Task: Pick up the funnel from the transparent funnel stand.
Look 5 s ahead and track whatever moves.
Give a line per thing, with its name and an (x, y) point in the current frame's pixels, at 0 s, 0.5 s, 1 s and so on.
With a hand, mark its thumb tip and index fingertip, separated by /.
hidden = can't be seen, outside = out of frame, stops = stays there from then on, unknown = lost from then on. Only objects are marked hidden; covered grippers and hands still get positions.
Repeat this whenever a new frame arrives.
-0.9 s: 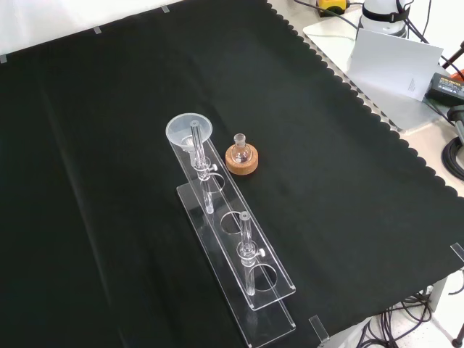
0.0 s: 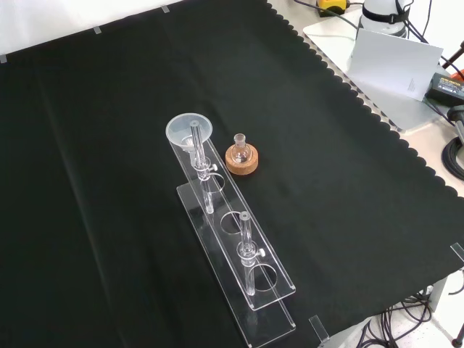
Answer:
five-fingered robot hand: outside outside outside (196, 30)/(142, 24) (203, 66)/(141, 62) (212, 94)/(143, 93) (223, 108)/(150, 114) (232, 121)/(156, 133) (230, 130)/(157, 144) (230, 136)/(159, 153) (225, 138)/(155, 157)

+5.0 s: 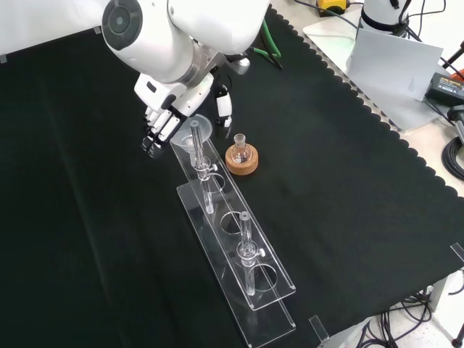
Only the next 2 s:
translucent plastic funnel: (189, 134) (191, 132) (192, 129) (195, 113) (200, 97)
five-fingered robot hand: (225, 138)/(155, 157) (222, 133)/(160, 149) (220, 128)/(164, 141) (222, 114)/(165, 125) (228, 99)/(171, 107)

